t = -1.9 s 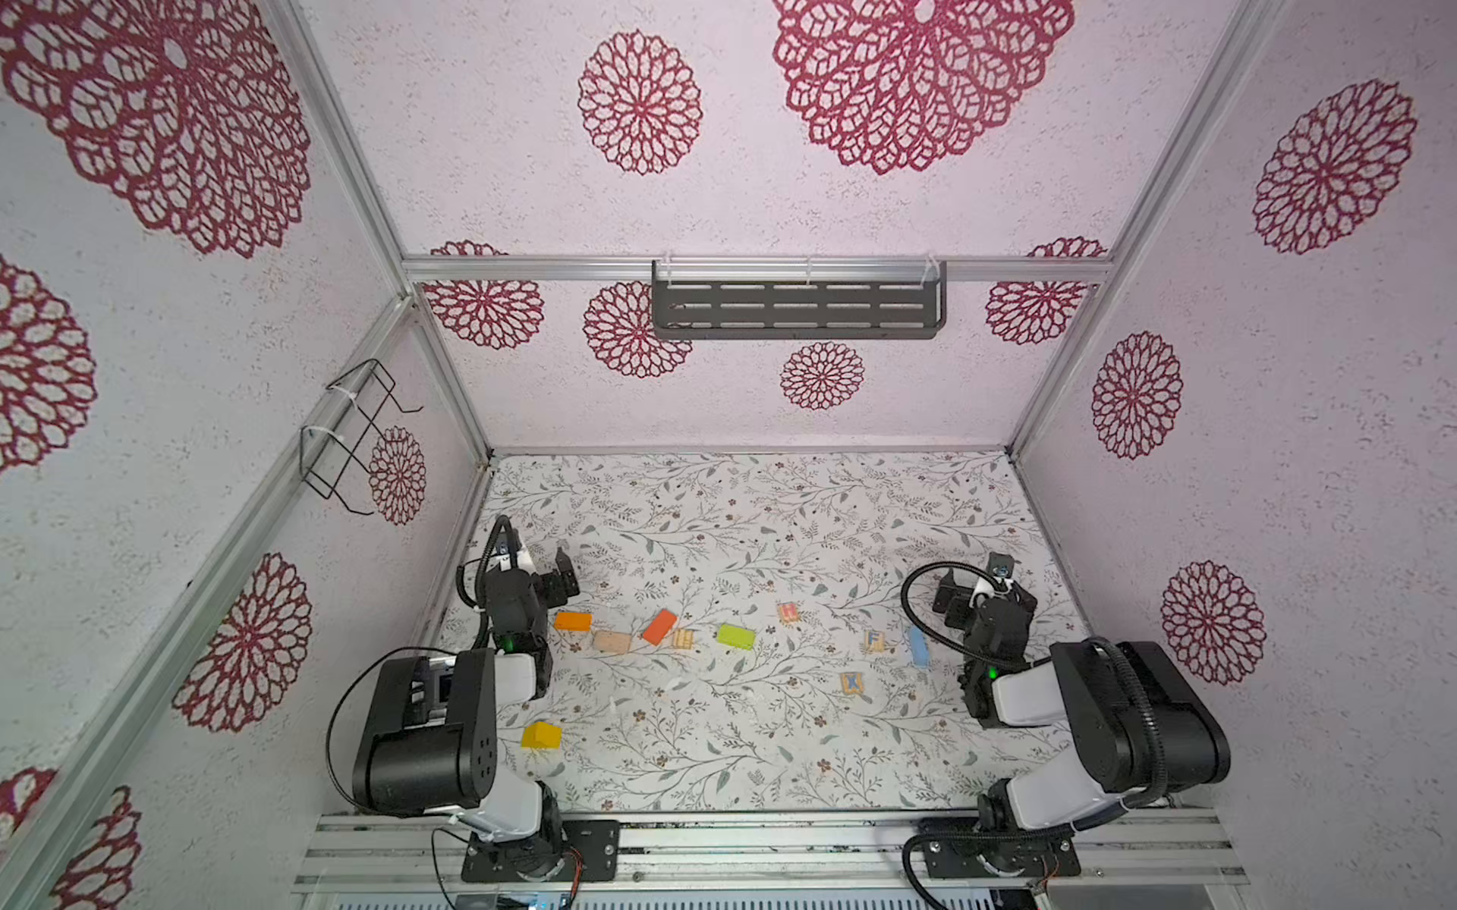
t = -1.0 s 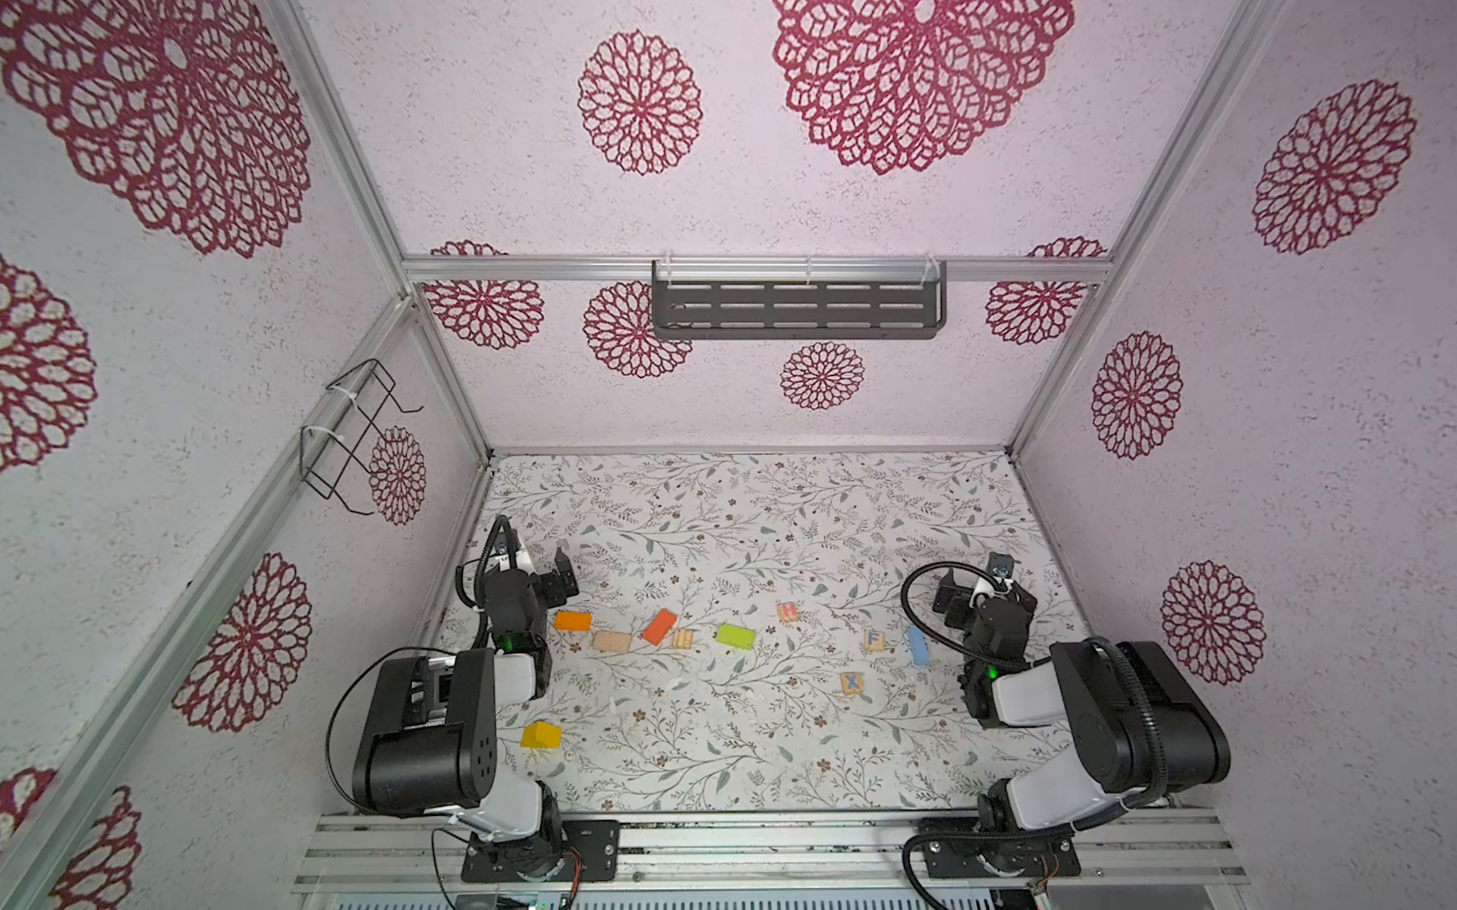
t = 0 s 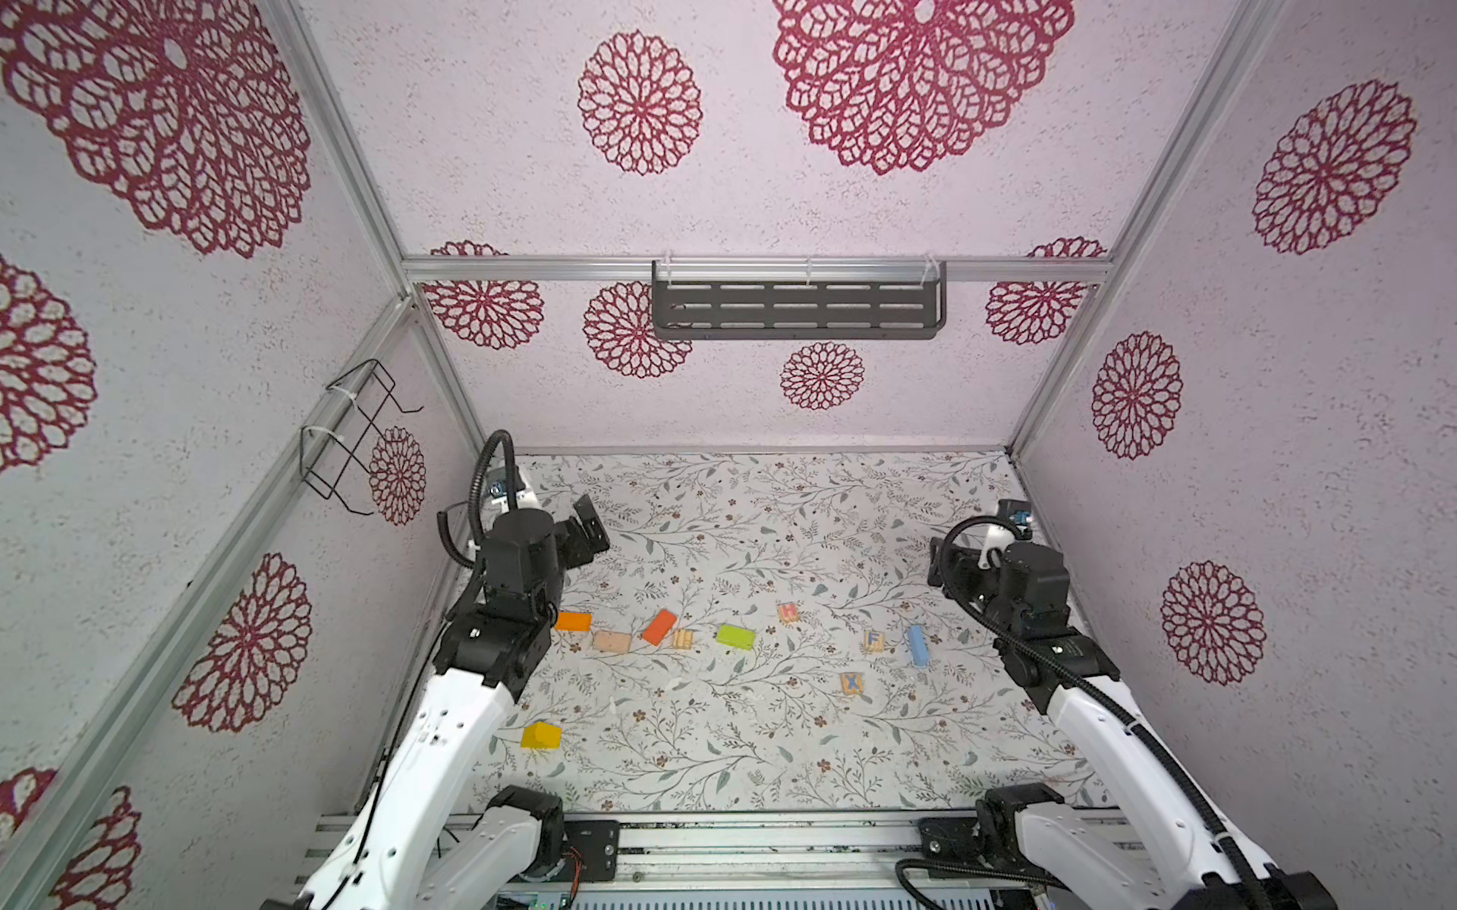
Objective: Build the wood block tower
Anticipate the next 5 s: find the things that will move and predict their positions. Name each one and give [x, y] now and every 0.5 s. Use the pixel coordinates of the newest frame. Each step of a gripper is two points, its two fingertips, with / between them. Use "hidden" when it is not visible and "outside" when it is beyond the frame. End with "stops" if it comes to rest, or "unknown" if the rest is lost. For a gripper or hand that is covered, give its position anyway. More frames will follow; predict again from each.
robot's left gripper: [522, 520]/[587, 499] [573, 609]/[636, 590] [589, 595]/[647, 574] [593, 602]/[649, 580] [592, 611]/[647, 588] [595, 612]/[650, 589] [597, 614]/[652, 592] [606, 615]/[660, 593] [611, 614]/[663, 592] [619, 608]/[673, 589] [656, 596]/[711, 583]
robot's right gripper: [931, 541]/[984, 549] [875, 611]/[911, 613] [821, 597]/[858, 592] [779, 594]/[809, 587] [776, 612]/[805, 604] [776, 613]/[797, 608] [781, 610]/[796, 607] [787, 592]/[802, 590] [787, 593]/[816, 590] [796, 583]/[829, 580] [861, 604]/[885, 604]

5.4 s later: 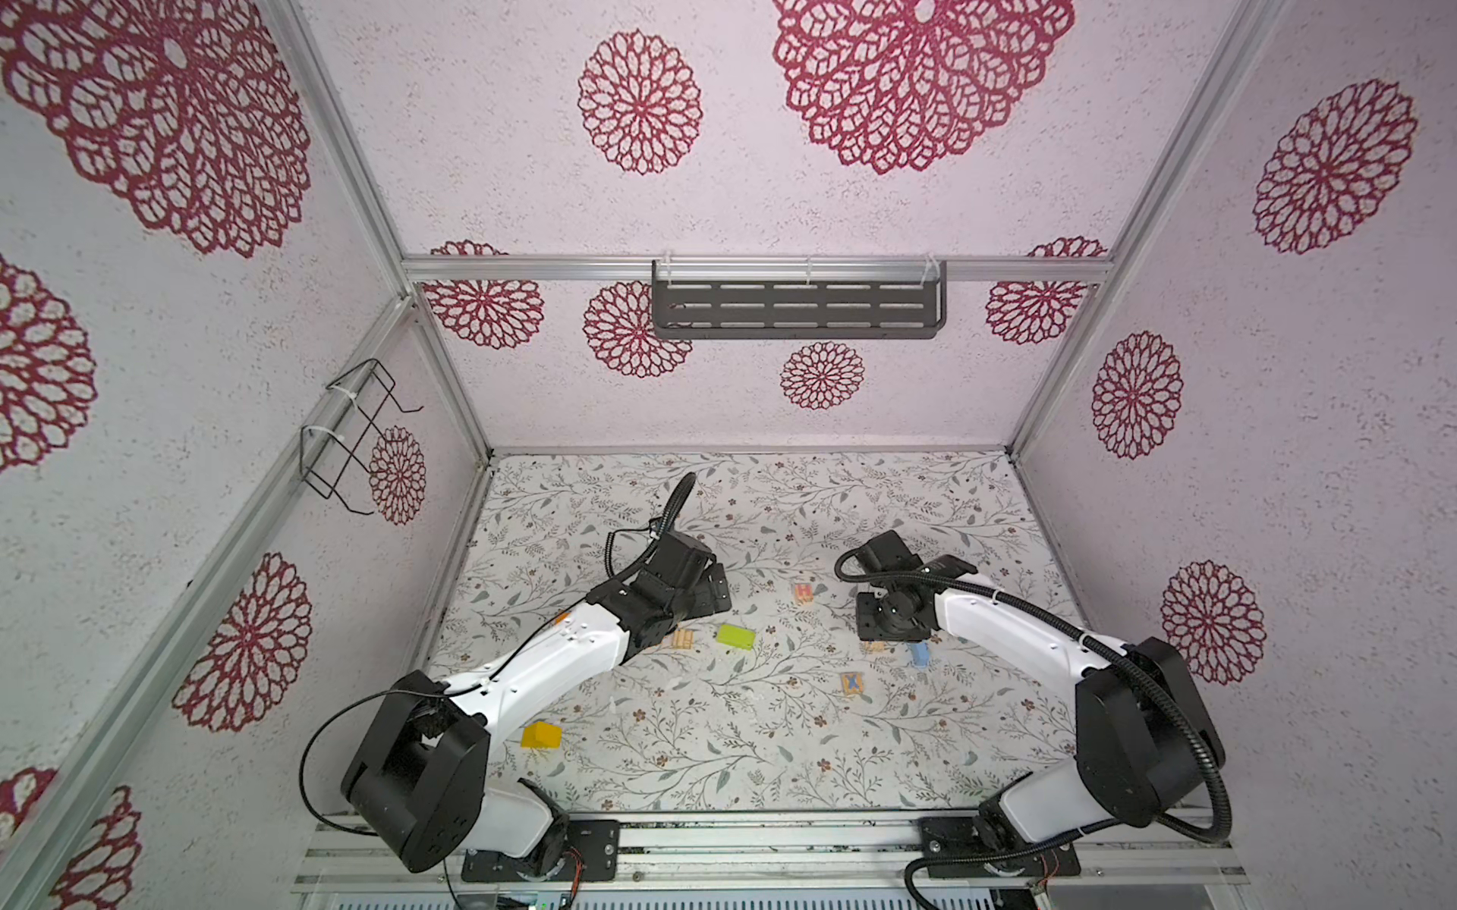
square wood picture block: [877, 644] hidden hidden hidden hidden [847, 589] hidden hidden [804, 587] stops
robot's left gripper: [666, 594]/[722, 582] [660, 603]/[716, 593] [664, 604]/[721, 595] [664, 609]/[720, 600] [659, 609]/[716, 599] [649, 615]/[705, 605] [640, 626]/[697, 615] stops
robot's right gripper: [864, 627]/[891, 628] [867, 637]/[892, 640] [862, 640]/[888, 643] [868, 639]/[886, 640] [863, 617]/[880, 618] [839, 589]/[855, 588] [808, 585]/[824, 583] [796, 581]/[811, 580] stops

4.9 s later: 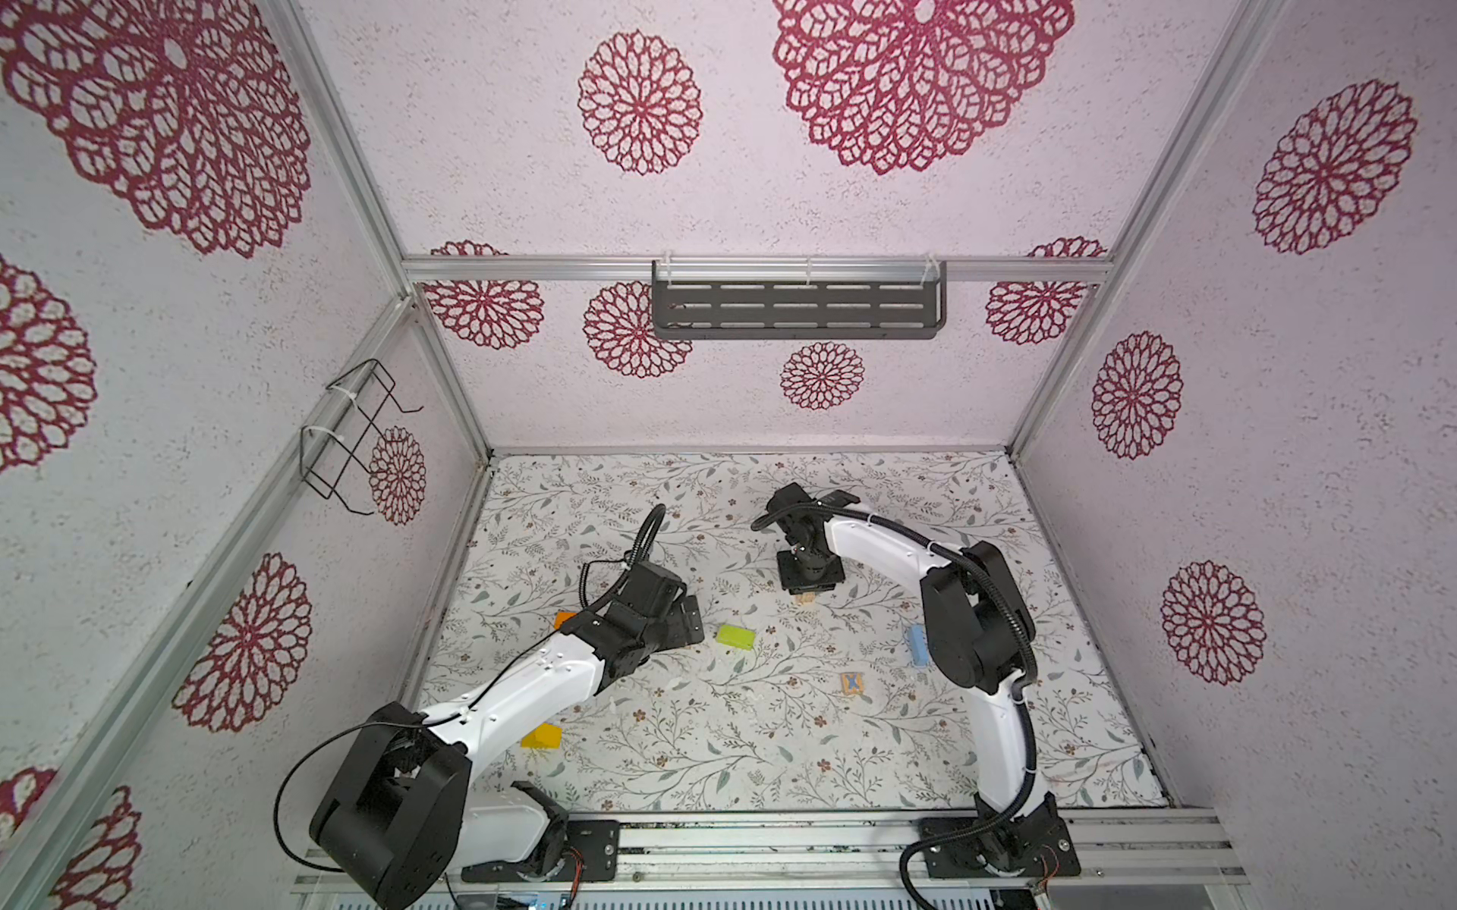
robot's left gripper: [640, 626]/[695, 614] [639, 626]/[694, 614] [639, 626]/[694, 613] [637, 629]/[692, 617] [637, 627]/[693, 615] [668, 628]/[727, 622] [691, 664]/[750, 663] [686, 673]/[745, 670] stops
robot's right gripper: [796, 590]/[813, 588] [796, 590]/[813, 588] [795, 588]/[813, 586] [794, 590]/[815, 588] [791, 586]/[819, 583] [840, 617]/[865, 616] [845, 675]/[872, 674] [837, 679]/[861, 678] stops

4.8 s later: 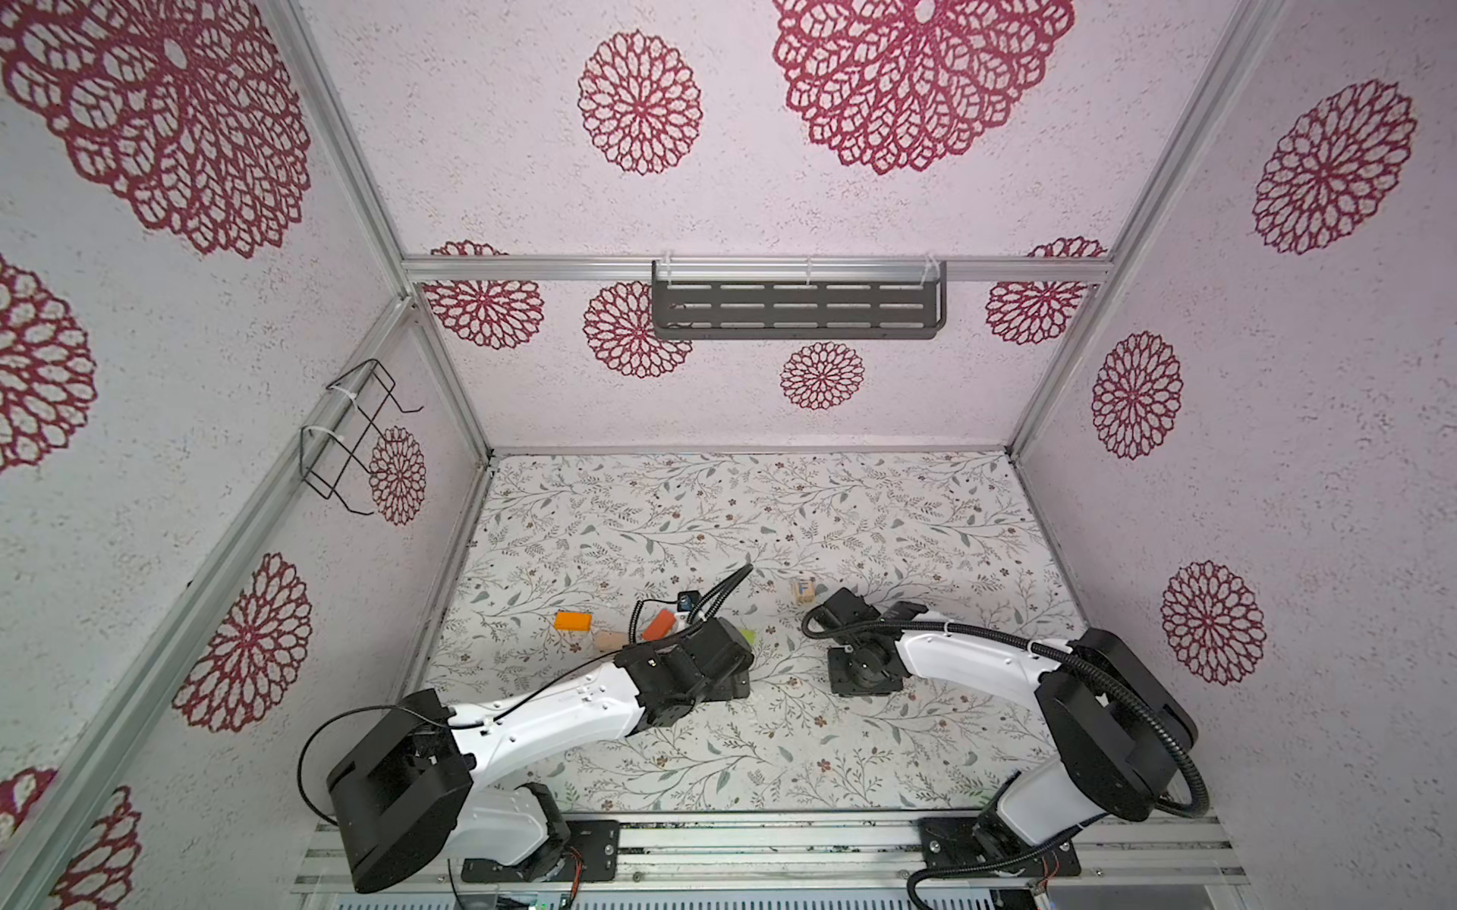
robot's left gripper: [680, 669]/[740, 665] [666, 651]/[725, 643] [659, 625]/[718, 617] [654, 621]/[711, 613] [657, 622]/[714, 614] [657, 624]/[713, 615] [658, 624]/[714, 616] [658, 627]/[714, 619] [662, 628]/[700, 625] [657, 633]/[682, 632] [662, 638]/[689, 636]
robot's right gripper: [844, 685]/[862, 684] [824, 638]/[841, 636] [807, 601]/[824, 599] [799, 586]/[815, 584] [798, 583]/[814, 581] [797, 583]/[813, 581] [797, 583]/[812, 581] [795, 586]/[815, 583] [792, 587]/[825, 582] [838, 566]/[887, 568] [870, 604]/[916, 614]

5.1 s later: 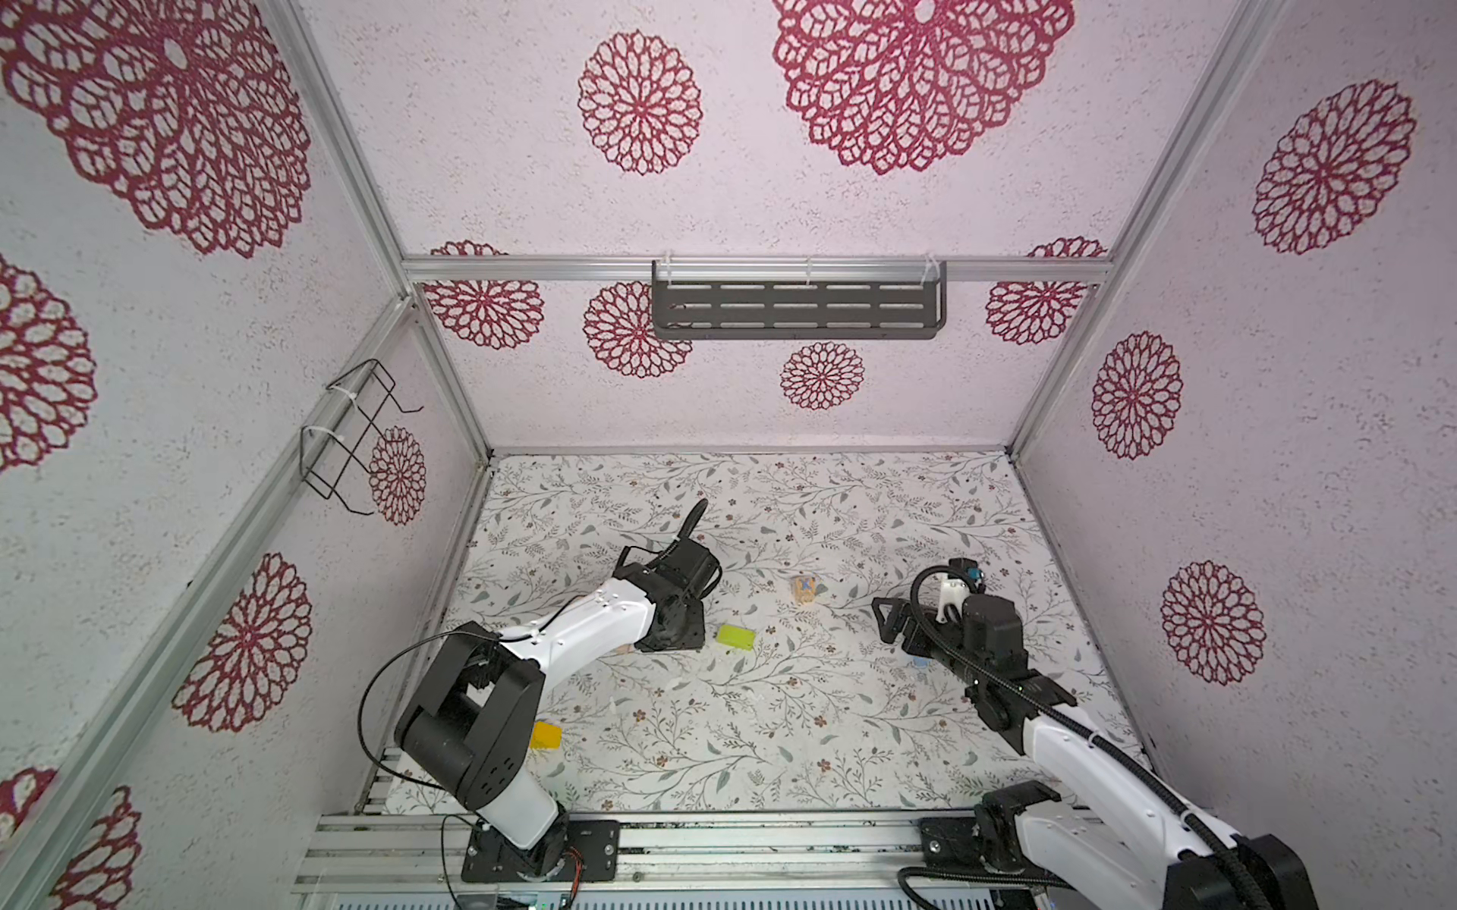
robot's left gripper: [661, 638]/[691, 635] [664, 640]/[693, 637] [674, 636]/[700, 634] [674, 637]/[697, 635] [672, 640]/[695, 638] [682, 609]/[703, 608] [722, 579]/[744, 578] [762, 563]/[783, 562] [795, 568]/[817, 566] stops

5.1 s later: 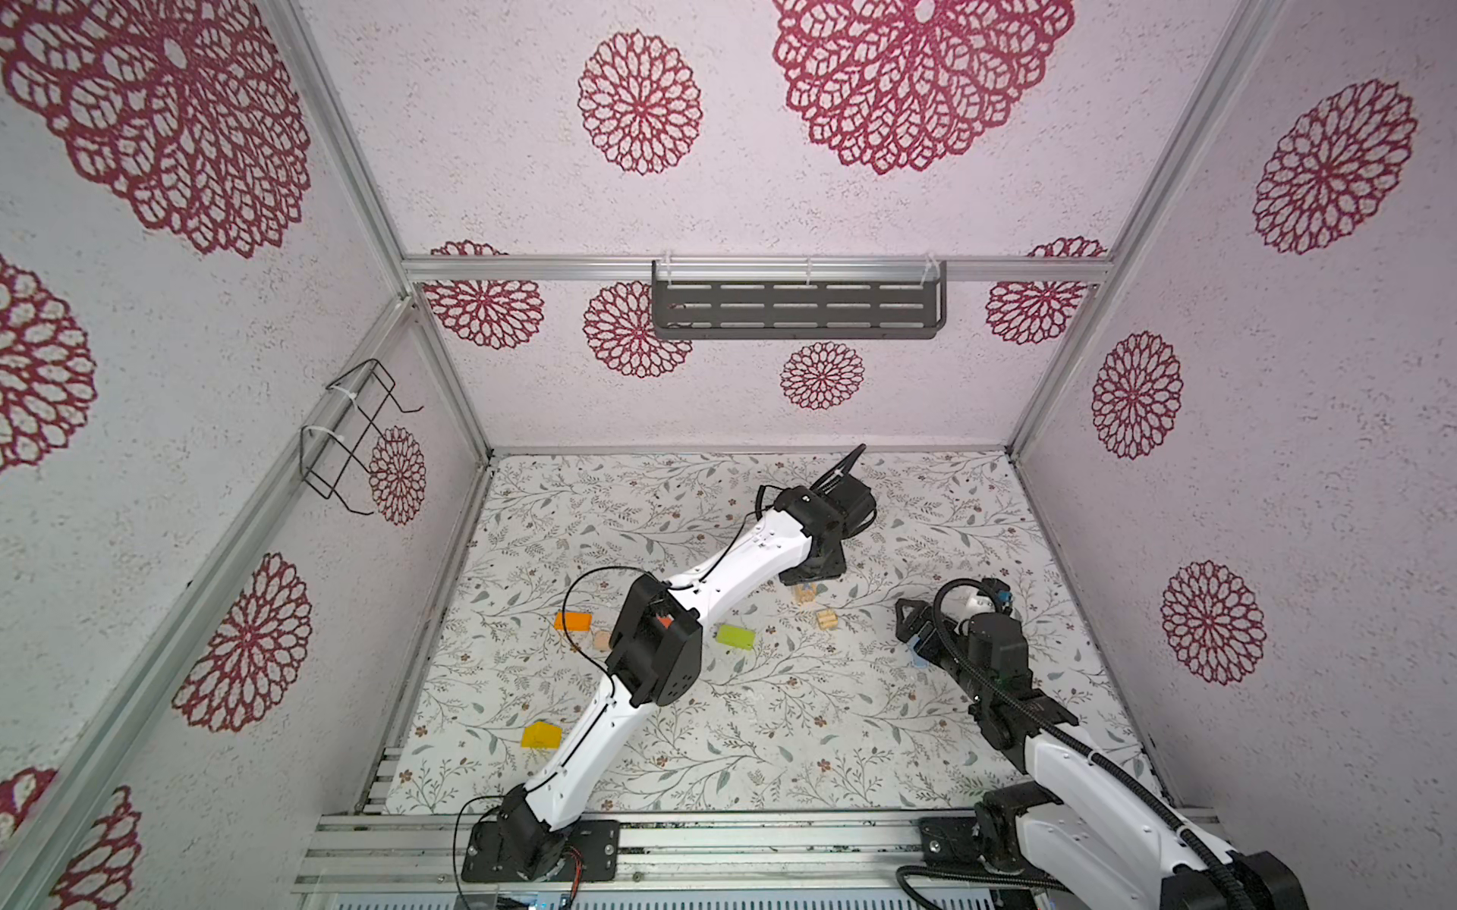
robot's left gripper: [793, 572]/[819, 568] [715, 575]/[774, 565] [631, 605]/[690, 587] [618, 614]/[675, 593] [615, 612]/[671, 590] [613, 612]/[668, 589] [615, 613]/[670, 590] [619, 619]/[673, 596] [622, 621]/[675, 601] stops
robot's right gripper: [899, 604]/[940, 628] [874, 593]/[912, 607] [831, 615]/[867, 614] [815, 624]/[849, 620] [812, 621]/[844, 616] [816, 625]/[842, 621] [822, 622]/[839, 619] [820, 595]/[838, 592] [806, 583]/[824, 580] [800, 588]/[817, 585] [795, 586]/[813, 583]

